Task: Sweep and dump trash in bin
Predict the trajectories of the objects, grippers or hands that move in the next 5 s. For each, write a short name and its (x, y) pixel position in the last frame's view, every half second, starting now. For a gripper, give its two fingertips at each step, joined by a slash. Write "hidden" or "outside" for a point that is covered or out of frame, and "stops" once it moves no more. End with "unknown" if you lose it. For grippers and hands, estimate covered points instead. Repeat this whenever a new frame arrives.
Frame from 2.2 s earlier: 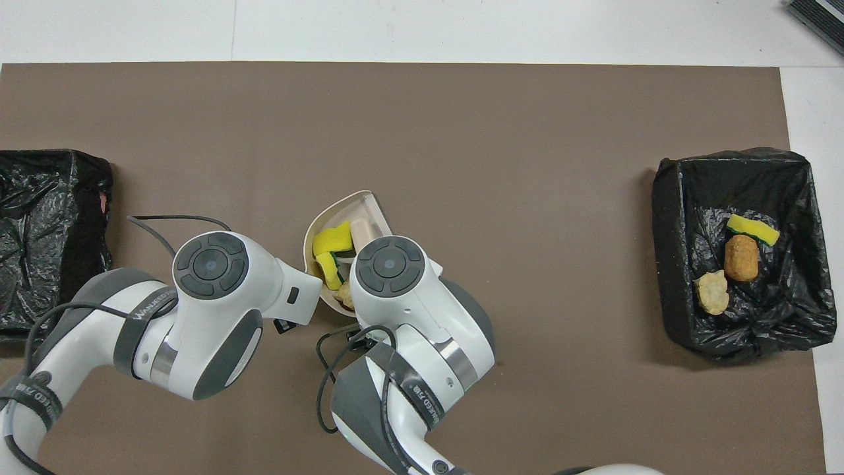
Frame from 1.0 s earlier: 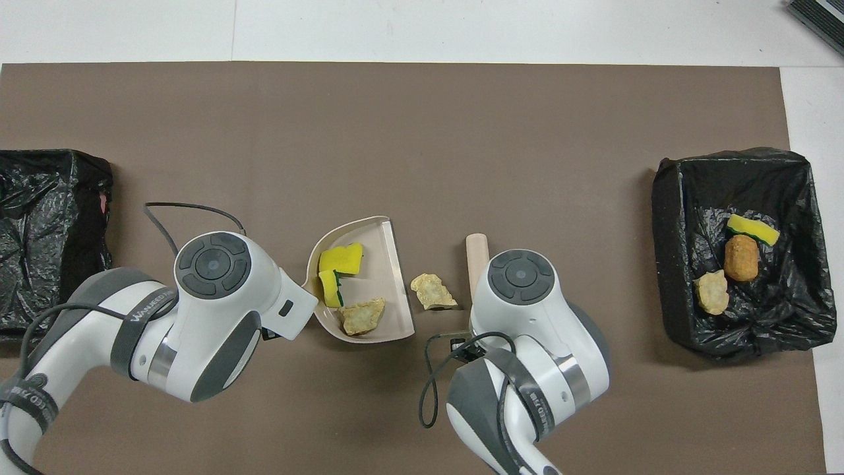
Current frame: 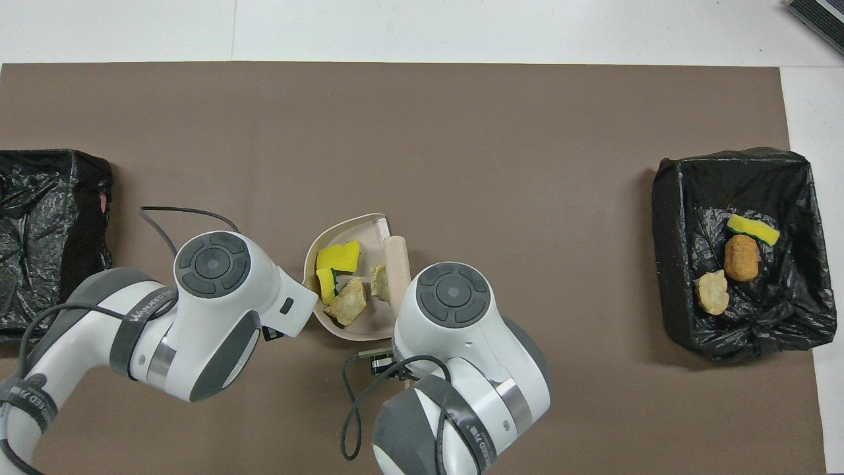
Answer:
beige dustpan: (342, 282) (335, 272) (269, 249) (167, 225) (50, 205) (6, 235) hidden hidden hidden hidden (59, 178)
beige hand brush: (404, 321) (410, 315) (401, 341) (380, 385) (370, 403) (369, 401) (370, 396) stops
yellow sponge piece: (339, 256) (329, 247) (259, 226) (156, 204) (21, 187) hidden hidden hidden (3, 226) stops
yellow-green sponge strip: (327, 285) (319, 276) (253, 257) (152, 237) (22, 226) hidden hidden hidden hidden hidden hidden
bread chunk: (347, 303) (343, 292) (283, 265) (192, 237) (65, 217) hidden hidden hidden (46, 227) stops
bread chunk: (381, 282) (375, 269) (314, 237) (219, 202) (87, 174) (6, 221) hidden (18, 261) (4, 279) stops
robot's left gripper: (276, 308)/(271, 292) (272, 306)/(266, 291) (239, 286)/(229, 272) (142, 278)/(128, 266) outside outside outside outside outside outside outside
robot's right gripper: (420, 370)/(405, 372) (426, 367)/(412, 369) (426, 400)/(410, 403) (395, 457)/(379, 458) (380, 454)/(365, 454) (380, 452)/(366, 453) (390, 443)/(367, 444) (405, 387)/(366, 381) (537, 298)/(484, 279) (672, 261)/(613, 235) (745, 242)/(678, 216)

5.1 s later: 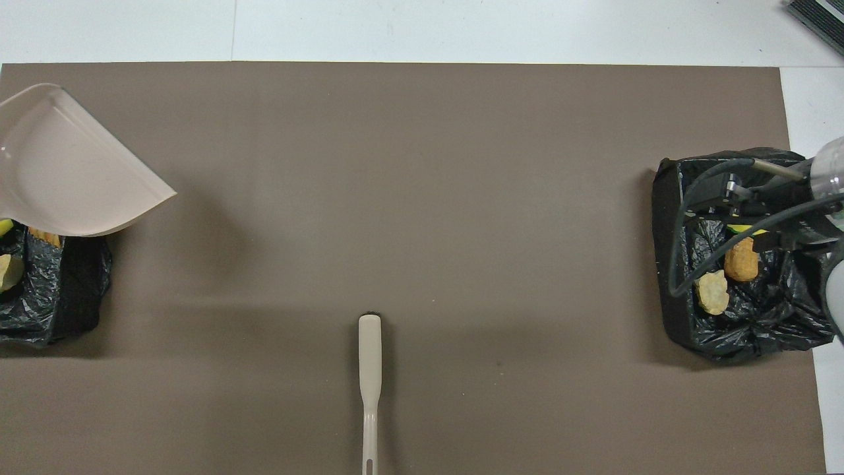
beige dustpan: (59, 178) (215, 174) (339, 182) (369, 183) (387, 189) stops
robot's left gripper: outside (193, 249)/(171, 244) (340, 244)/(322, 244) (375, 241)/(358, 241) (395, 251)/(379, 250) (399, 242)/(361, 242) (321, 213)/(267, 217) (204, 231)/(142, 233) (138, 231)/(72, 233) (115, 228)/(46, 230) (98, 214)/(25, 216)
robot's right gripper: (756, 240)/(687, 215) (809, 228)/(730, 207) (811, 226)/(732, 209) (809, 249)/(729, 235) (804, 250)/(724, 236) stops

